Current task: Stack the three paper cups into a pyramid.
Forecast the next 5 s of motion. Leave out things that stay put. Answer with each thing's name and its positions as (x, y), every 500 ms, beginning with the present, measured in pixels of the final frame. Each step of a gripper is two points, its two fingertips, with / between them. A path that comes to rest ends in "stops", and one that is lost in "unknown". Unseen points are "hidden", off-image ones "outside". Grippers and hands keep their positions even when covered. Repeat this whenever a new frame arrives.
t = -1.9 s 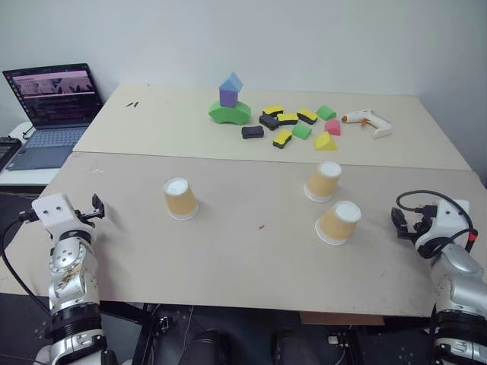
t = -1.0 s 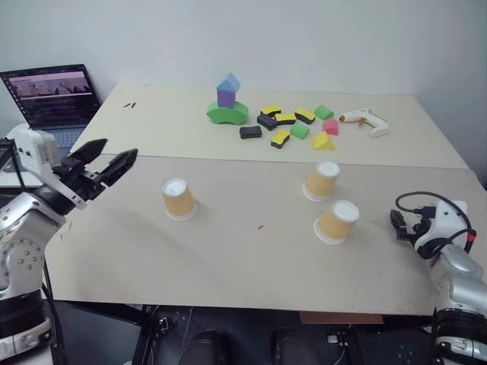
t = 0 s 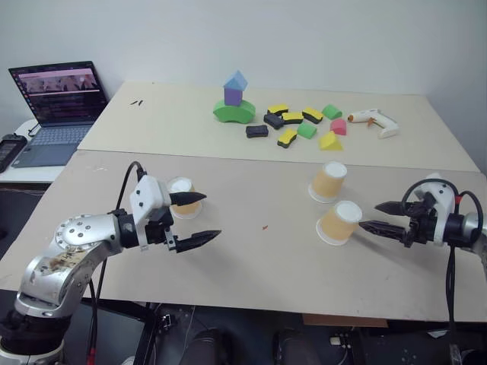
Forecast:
tan paper cup: (337, 223) (337, 223) (337, 223) (319, 212) (302, 202) (271, 198) (264, 202) (259, 205) stops
left gripper: (207, 196)/(221, 231) (216, 205)/(228, 243) (219, 200)/(231, 237) (220, 201)/(231, 238) (220, 202)/(231, 239) (220, 203)/(231, 240) (219, 205)/(231, 242) (220, 205)/(233, 242) (219, 203)/(232, 240) (219, 200)/(232, 236) (221, 199)/(234, 235)
right gripper: (358, 224)/(374, 207) (360, 237)/(373, 219) (339, 227)/(352, 208) (320, 215)/(333, 195) (301, 203)/(314, 181) (269, 200)/(280, 176) (258, 207)/(269, 183) (264, 203)/(272, 178) (308, 173)/(327, 158) (332, 176)/(363, 169) (317, 180)/(345, 169)

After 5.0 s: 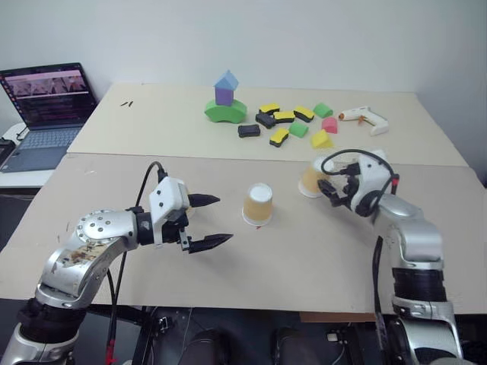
tan paper cup: (259, 205) (259, 205) (259, 205) (259, 205) (257, 204) (252, 204) (249, 205) (246, 205) (244, 205) (248, 205) (250, 205)
tan paper cup: (317, 177) (316, 175) (316, 175) (324, 184) (297, 205) (290, 209) (289, 204) (282, 204) (276, 205) (280, 205) (282, 205)
left gripper: (221, 199)/(234, 235) (219, 198)/(233, 233) (219, 198)/(233, 233) (219, 199)/(233, 234) (219, 199)/(232, 234) (219, 199)/(233, 234) (219, 198)/(233, 233) (219, 197)/(233, 232) (219, 196)/(234, 231) (191, 163)/(221, 183) (162, 178)/(198, 183)
right gripper: (318, 180)/(346, 170) (306, 171)/(335, 161) (305, 165)/(330, 156) (313, 176)/(338, 164) (288, 200)/(309, 184) (280, 204)/(301, 188) (278, 201)/(300, 183) (269, 203)/(292, 184) (264, 198)/(284, 178) (282, 194)/(299, 170) (298, 187)/(313, 160)

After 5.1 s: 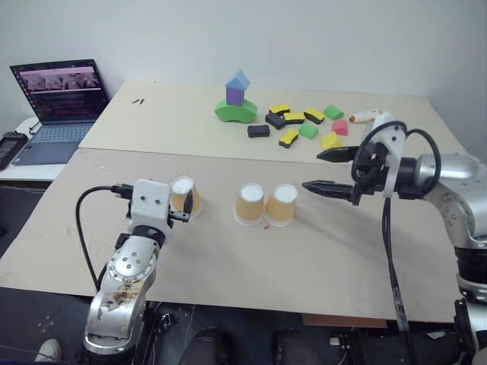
tan paper cup: (181, 198) (181, 198) (181, 198) (182, 198) (188, 196) (190, 198) (193, 139) (251, 158) (276, 167) (276, 170) (275, 173)
left gripper: (154, 188)/(191, 189) (167, 200)/(202, 202) (167, 201)/(201, 203) (169, 195)/(202, 197) (175, 186)/(208, 190) (178, 185)/(206, 189) (177, 123)/(210, 132) (257, 132)/(266, 162) (281, 143)/(292, 171) (282, 145)/(292, 175) (287, 144)/(292, 177)
right gripper: (301, 184)/(316, 157) (301, 177)/(315, 148) (302, 185)/(316, 157) (304, 196)/(319, 169) (306, 197)/(321, 171) (307, 198)/(322, 172) (306, 194)/(323, 169) (307, 200)/(327, 179) (314, 200)/(336, 179) stops

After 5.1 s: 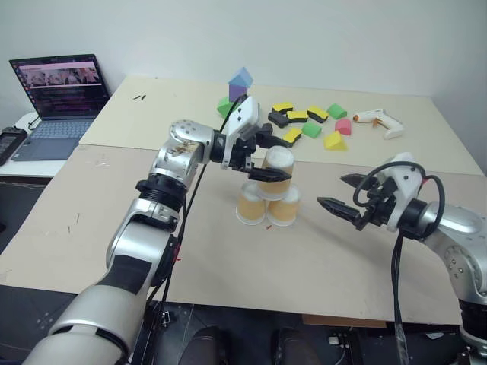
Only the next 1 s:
left gripper: (288, 144)/(292, 177) (288, 109)/(294, 141) (175, 108)/(205, 109)
right gripper: (317, 198)/(340, 178) (317, 195)/(340, 175) (340, 170)/(370, 156)

